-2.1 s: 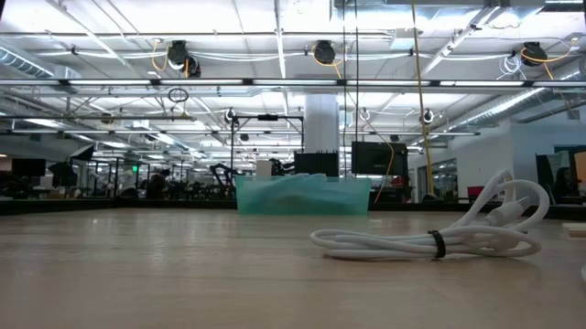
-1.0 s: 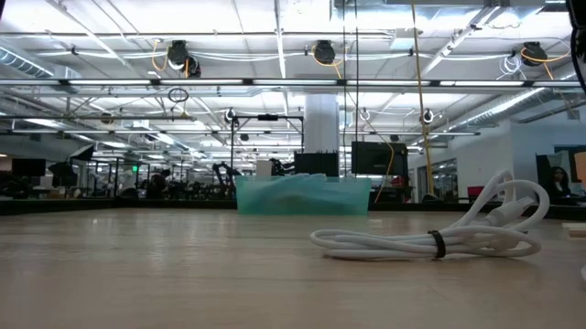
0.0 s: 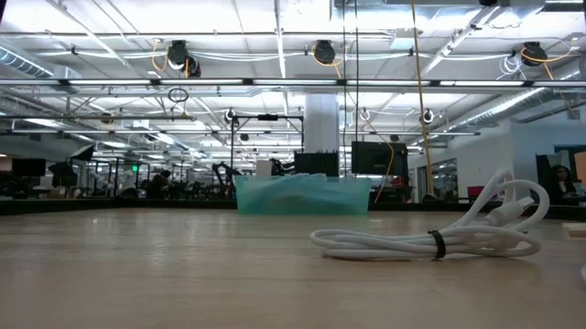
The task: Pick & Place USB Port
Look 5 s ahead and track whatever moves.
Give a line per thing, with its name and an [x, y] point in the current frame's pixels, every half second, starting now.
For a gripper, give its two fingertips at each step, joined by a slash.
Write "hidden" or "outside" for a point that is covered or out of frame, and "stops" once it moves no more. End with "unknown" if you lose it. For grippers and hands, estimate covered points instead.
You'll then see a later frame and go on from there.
robot's left gripper: outside outside outside outside [391, 58]/[404, 17] [421, 128]/[447, 93] [386, 178]/[403, 157] [378, 231]/[397, 220] [357, 266]/[370, 262] [373, 272]/[379, 270] [350, 284]/[379, 278]
robot's right gripper: outside outside outside [385, 6]/[385, 19] [391, 61]/[392, 69] [398, 98]/[402, 104] [404, 117]/[410, 124] [404, 117]/[410, 125] [403, 107]/[408, 119] stops

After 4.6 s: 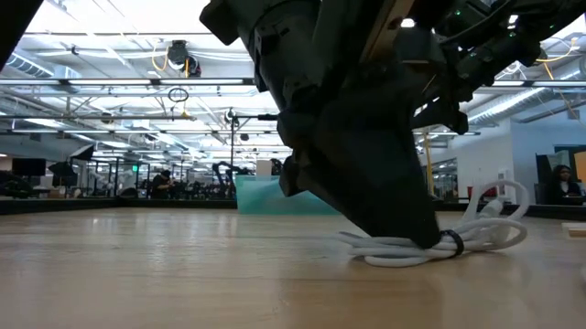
white cable with black tie: [439, 234] [432, 234] [383, 212] hidden hidden hidden hidden hidden [319, 60] [350, 168] [363, 211]
robot's left gripper: [367, 276]/[382, 272] [344, 301]/[365, 300] [362, 268]/[363, 267] [348, 9]/[348, 9] outside outside outside outside outside outside [314, 6]/[317, 1]
robot's right gripper: [402, 104]/[407, 117] [402, 104]/[407, 117] [402, 104]/[407, 117] [394, 77]/[397, 94] outside/[365, 7] outside/[352, 12] outside outside outside outside [391, 32]/[391, 32]

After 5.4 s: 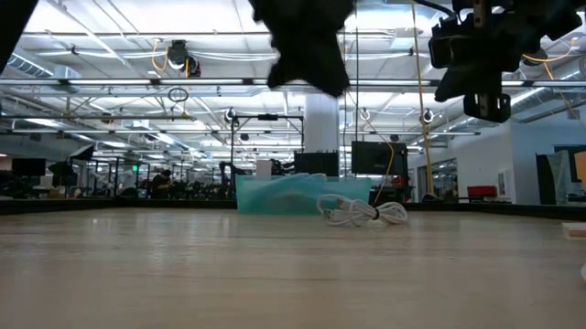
white cable with black tie: [363, 211] [363, 211] [363, 212] [363, 212] [342, 101] hidden hidden hidden hidden hidden hidden
robot's left gripper: [338, 85]/[343, 77] [355, 167]/[366, 160] [342, 209]/[358, 205] [344, 224]/[351, 223] [337, 156]/[340, 155] outside outside outside outside outside outside
robot's right gripper: [438, 87]/[438, 87] [500, 120]/[503, 129] [486, 108]/[490, 126] [481, 104]/[484, 122] [446, 73]/[450, 95] outside/[381, 10] outside outside outside outside outside

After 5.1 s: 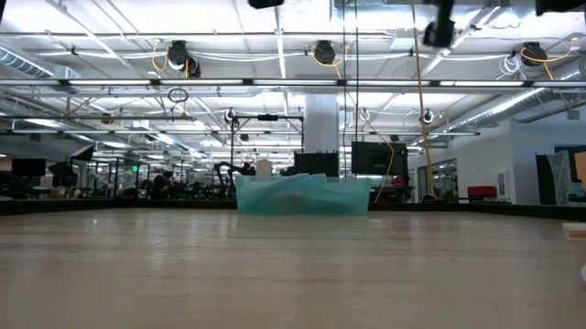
robot's right gripper: outside outside outside outside outside outside outside/[540, 2] outside outside outside/[525, 23] [499, 39]/[497, 64]

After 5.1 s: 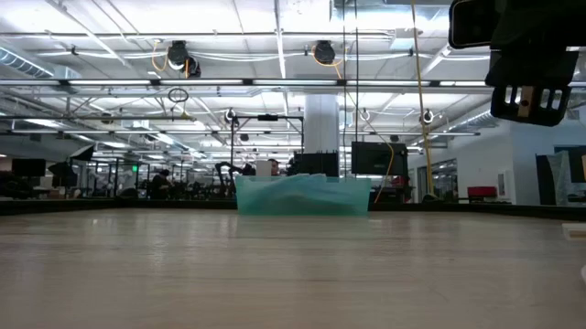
coiled white USB cable: [583, 254] [583, 254] [583, 254] [583, 254] [583, 255] [583, 256] [580, 253] [571, 248] [564, 245] stops
robot's left gripper: outside [173, 22]/[178, 1] [167, 31]/[172, 10] [170, 23]/[174, 0] [170, 23]/[174, 0] [171, 17]/outside [174, 11]/outside [177, 8]/outside [181, 13]/outside [190, 22]/[196, 1] [190, 22]/[196, 1]
robot's right gripper: [493, 42]/[492, 66] [528, 55]/[526, 79] outside outside outside outside outside outside outside outside outside/[572, 172]

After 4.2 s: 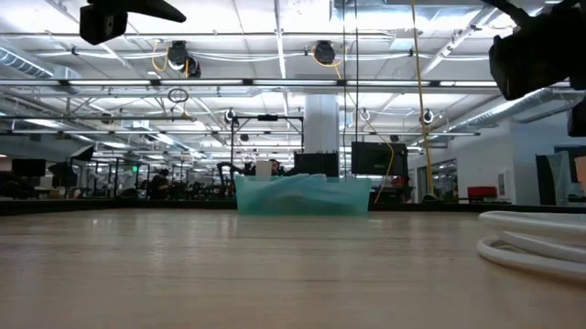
coiled white USB cable: [564, 245] [565, 245] [567, 246] [571, 243] [465, 137] [353, 84] [325, 101] [317, 132] [307, 155] [312, 164] [321, 175]
robot's left gripper: [184, 16]/outside [190, 22]/[196, 2] [190, 22]/[196, 1] [189, 22]/[195, 1] [193, 24]/[200, 5] [202, 33]/[211, 16] [232, 52]/[240, 38] [247, 65]/[254, 53] stops
robot's right gripper: outside outside outside/[578, 200] outside [466, 159]/[465, 161] [355, 81]/[357, 84] [351, 101]/[353, 102] [343, 124]/[345, 125] [332, 149]/[334, 150] [337, 155]/[340, 156] [349, 170]/[352, 170]

